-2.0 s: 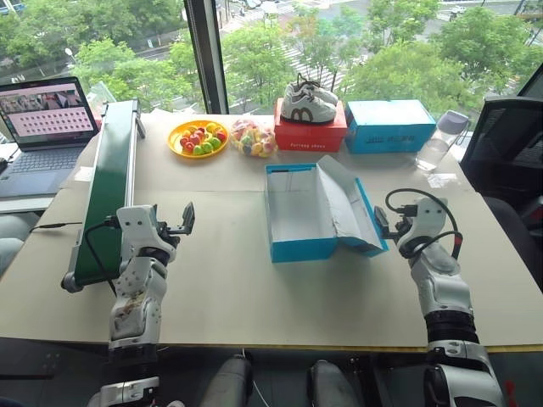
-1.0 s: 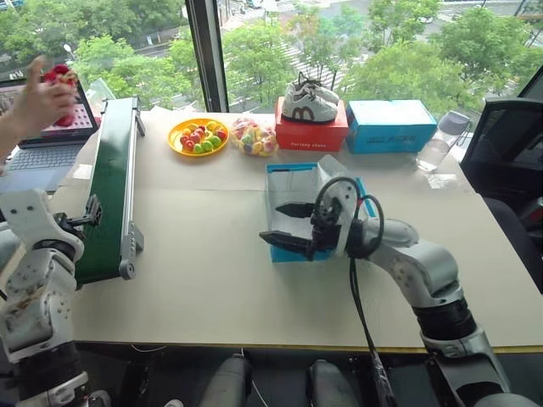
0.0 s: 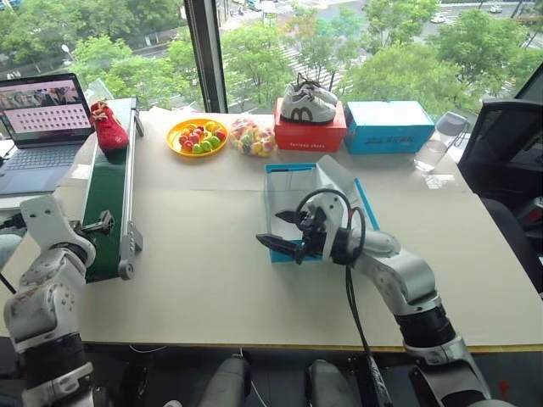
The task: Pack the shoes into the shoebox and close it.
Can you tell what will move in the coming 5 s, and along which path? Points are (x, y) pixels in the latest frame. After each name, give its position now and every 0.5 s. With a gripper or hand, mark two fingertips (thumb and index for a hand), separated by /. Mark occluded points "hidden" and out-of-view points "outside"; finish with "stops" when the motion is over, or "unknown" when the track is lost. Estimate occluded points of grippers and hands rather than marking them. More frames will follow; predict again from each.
red shoe: (109, 127) (105, 151) (100, 176) (95, 210) (96, 220) (129, 204) (231, 161) (251, 171) (243, 181) (246, 179) (253, 176)
left gripper: (70, 212)/(108, 210) (71, 211)/(108, 209) (59, 201)/(96, 198) (70, 215)/(105, 214) (84, 223)/(98, 220) (119, 209)/(131, 207) (221, 170)/(232, 167) (240, 179)/(251, 177) (232, 190)/(241, 187) (236, 186)/(245, 184) (244, 183)/(253, 180)
right gripper: (255, 236)/(274, 215) (261, 244)/(280, 221) (264, 245)/(283, 220) (264, 247)/(283, 222) (264, 247)/(283, 222) (263, 231)/(281, 212) (248, 192)/(258, 188) (261, 185)/(268, 182) (266, 179)/(273, 178) (259, 172)/(273, 193) (258, 172)/(266, 183)

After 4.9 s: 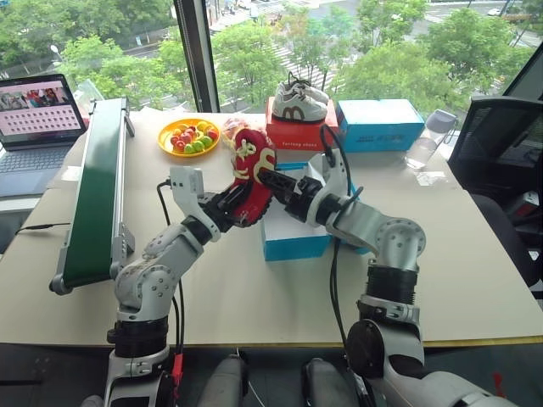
red shoe: (253, 176) (255, 176) (257, 177) (283, 166) (293, 194) (288, 208) stops
red shoe: hidden hidden hidden hidden hidden hidden (94, 93) (104, 105) (103, 125) (101, 147) (96, 172)
left gripper: (243, 182)/(253, 180) (245, 184)/(254, 181) (240, 183)/(258, 181) (245, 196)/(264, 200) (239, 221)/(255, 236) (241, 226)/(257, 244) (181, 196)/(203, 201) (121, 197)/(148, 192) (102, 214)/(134, 209) (89, 220)/(123, 215) (88, 219)/(118, 215)
right gripper: (257, 172)/(266, 183) (262, 172)/(268, 182) (265, 175)/(271, 184) (293, 167)/(299, 172) (303, 192)/(308, 191) (292, 205)/(298, 201) (268, 177)/(282, 168) (253, 221)/(267, 201) (248, 236)/(264, 212) (243, 244)/(261, 218) (243, 245)/(261, 219)
human hand: outside outside outside outside outside outside (89, 76)/(105, 85) (98, 79)/(116, 90) outside outside outside

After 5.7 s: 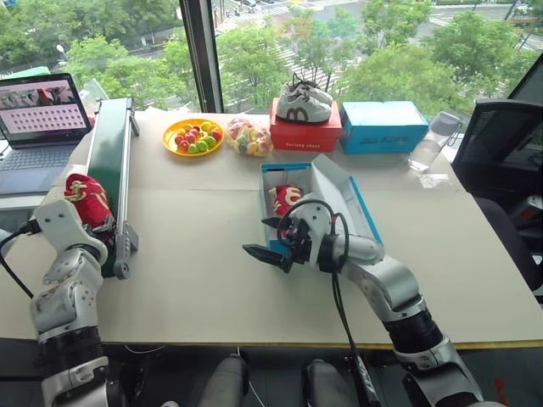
red shoe: (288, 211) (288, 211) (288, 211) (287, 211) (285, 209) (283, 208) (279, 208) (278, 207) stops
red shoe: (89, 206) (91, 207) (111, 191) (187, 151) (239, 236) (271, 235) (283, 227) (285, 233) (285, 238) (284, 239) (284, 223)
blue shoebox with hinged lid: (311, 210) (311, 210) (311, 210) (311, 210) (309, 207) (305, 206) (301, 206) (300, 206) stops
left gripper: (87, 218)/(111, 215) (92, 218)/(106, 215) (108, 206)/(118, 204) (175, 171)/(185, 169) (219, 236)/(223, 230) (248, 229)/(255, 224) (258, 221)/(265, 215) (259, 226)/(267, 220) (260, 230)/(267, 225) (259, 232)/(267, 226) (258, 224)/(268, 212)
right gripper: (242, 247)/(260, 221) (243, 245)/(262, 220) (245, 241)/(265, 217) (259, 230)/(276, 205) (302, 229)/(305, 199) (302, 216)/(305, 202) (306, 205)/(312, 200) (300, 210)/(307, 208) (288, 215)/(297, 219) (283, 217)/(292, 222) (286, 204)/(294, 208)

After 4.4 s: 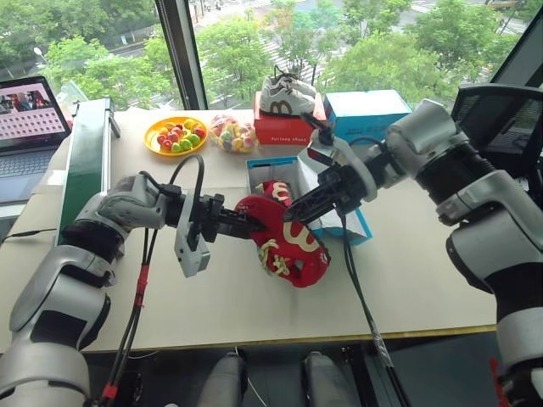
red shoe: (276, 207) (274, 207) (274, 207) (274, 207) (267, 207) (260, 206) (250, 206) (269, 203) (275, 201) (273, 201) (269, 201)
red shoe: (284, 240) (285, 233) (281, 183) (336, 175) (315, 192) (280, 195) (244, 196) (271, 196) (276, 190) (267, 194) (257, 201)
blue shoebox with hinged lid: (299, 206) (297, 206) (297, 206) (297, 206) (289, 206) (281, 205) (274, 204) (280, 202) (282, 200) (280, 200) (278, 202)
left gripper: (260, 232)/(266, 227) (257, 231)/(268, 223) (261, 194)/(268, 167) (236, 209)/(243, 224) (231, 227)/(237, 250) (234, 234)/(240, 257) stops
right gripper: (283, 218)/(292, 223) (285, 214)/(294, 218) (288, 165)/(294, 170) (348, 166)/(352, 171) (327, 182)/(332, 185) (290, 184)/(295, 182) (254, 184)/(259, 179) (281, 185)/(285, 180) (285, 176)/(289, 171) (273, 180)/(277, 175) (262, 189)/(267, 185)

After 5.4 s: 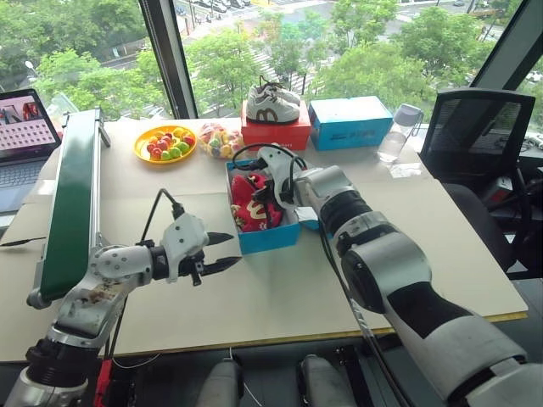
red shoe: (266, 202) (263, 206) (261, 215) (261, 218) (263, 211) (265, 204) (261, 204) (257, 204) (253, 203) hidden hidden
red shoe: (249, 207) (247, 211) (243, 221) (243, 223) (244, 218) (244, 212) (241, 212) (237, 213) (232, 213) hidden hidden
blue shoebox with hinged lid: (276, 203) (273, 207) (272, 215) (272, 217) (273, 212) (275, 207) (272, 202) (269, 195) (266, 189) (258, 192) (253, 198)
left gripper: (234, 237)/(242, 258) (215, 228)/(225, 246) (214, 238)/(225, 256) (216, 243)/(228, 261) (221, 236)/(232, 254) (226, 228)/(236, 248) (220, 226)/(231, 244) (210, 223)/(223, 241) (201, 220)/(215, 237) (183, 223)/(199, 237) (179, 222)/(195, 236)
right gripper: (253, 197)/(259, 192) (250, 202)/(256, 198) (247, 214)/(245, 199) (261, 222)/(258, 203) (298, 232)/(300, 222) (334, 242)/(342, 240) (319, 241)/(327, 238) (318, 212)/(325, 208) (317, 182)/(324, 179) (283, 185)/(291, 179) (246, 190)/(254, 184)

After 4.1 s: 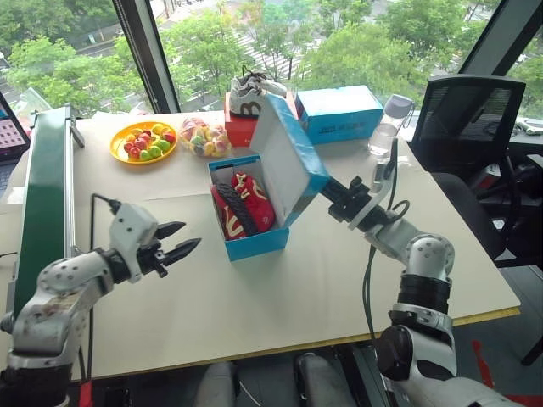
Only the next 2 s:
blue shoebox with hinged lid: (262, 187) (257, 193) (252, 199) (251, 204) (257, 204)
left gripper: (187, 224)/(202, 238) (182, 223)/(198, 237) (178, 221)/(194, 236) (172, 219)/(189, 232) (155, 211)/(177, 217)
right gripper: (313, 181)/(321, 176) (276, 186)/(284, 180) (238, 191)/(247, 185) (229, 190)/(238, 186) (288, 145)/(300, 143)

